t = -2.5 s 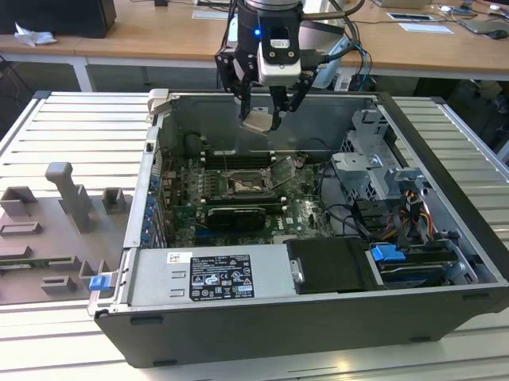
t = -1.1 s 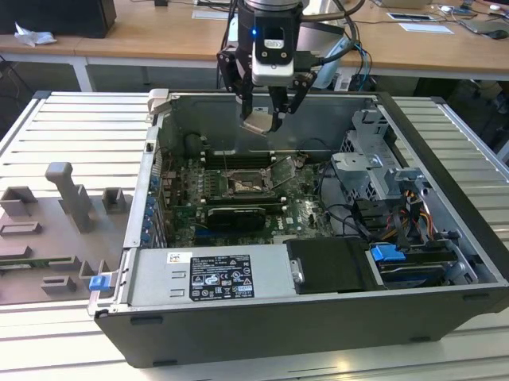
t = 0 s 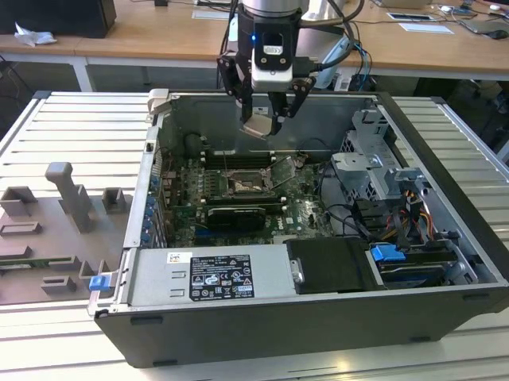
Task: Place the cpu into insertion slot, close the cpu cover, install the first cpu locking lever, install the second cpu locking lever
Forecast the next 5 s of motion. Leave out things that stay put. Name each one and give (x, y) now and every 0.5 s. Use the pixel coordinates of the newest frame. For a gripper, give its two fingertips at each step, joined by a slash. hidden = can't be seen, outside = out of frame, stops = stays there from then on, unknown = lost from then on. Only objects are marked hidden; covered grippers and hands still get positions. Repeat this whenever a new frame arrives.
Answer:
square silver cpu: (258, 126) (258, 127) (258, 128) (258, 130) (258, 131) (258, 132) (258, 133) (258, 134) (259, 134) stops
gripper: (273, 133)/(248, 124) (273, 134)/(248, 125) (273, 135)/(248, 126) (273, 137)/(249, 127) (273, 139)/(250, 128) (273, 140)/(251, 129) (273, 142)/(251, 129) stops

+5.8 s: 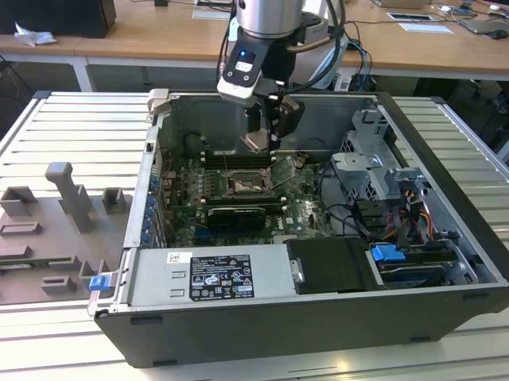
square silver cpu: (259, 141) (259, 142) (259, 144) (259, 145) (258, 147) (258, 147) (258, 148) (257, 149) (257, 150) stops
gripper: (271, 150)/(255, 135) (270, 153)/(256, 138) (270, 155)/(257, 139) (269, 156)/(257, 140) (269, 157)/(257, 141) (269, 158)/(257, 141) (269, 159)/(257, 142) (268, 160)/(257, 143) stops

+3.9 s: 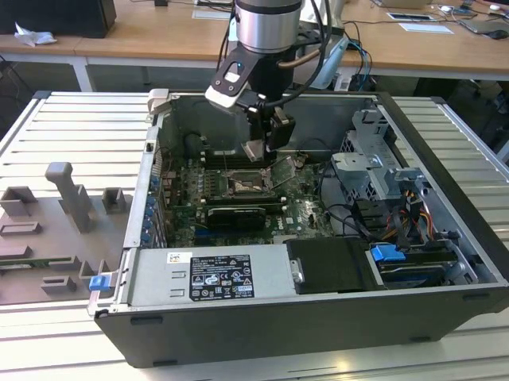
square silver cpu: (257, 150) (257, 151) (256, 153) (256, 154) (256, 156) (256, 157) (256, 158) (256, 159) (255, 160) (255, 163) (254, 165)
gripper: (268, 160)/(257, 144) (267, 162)/(256, 145) (267, 163)/(256, 146) (266, 164)/(256, 148) (265, 166)/(257, 149) (265, 167)/(257, 150) (264, 169)/(258, 151) (263, 170)/(257, 152) (261, 173)/(259, 155) (260, 176)/(258, 158) (260, 177)/(256, 160)

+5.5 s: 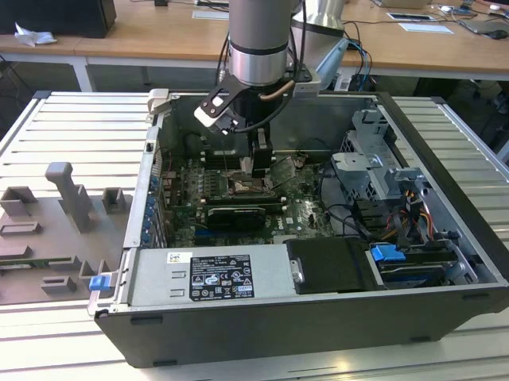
square silver cpu: (253, 166) (250, 169) (248, 172) (247, 174) (247, 175) (247, 177) stops
gripper: (257, 178)/(254, 161) (254, 180)/(251, 164) (253, 184)/(250, 167) (252, 185)/(249, 168) (250, 186)/(248, 170) (250, 188)/(248, 171) (250, 190)/(248, 173) stops

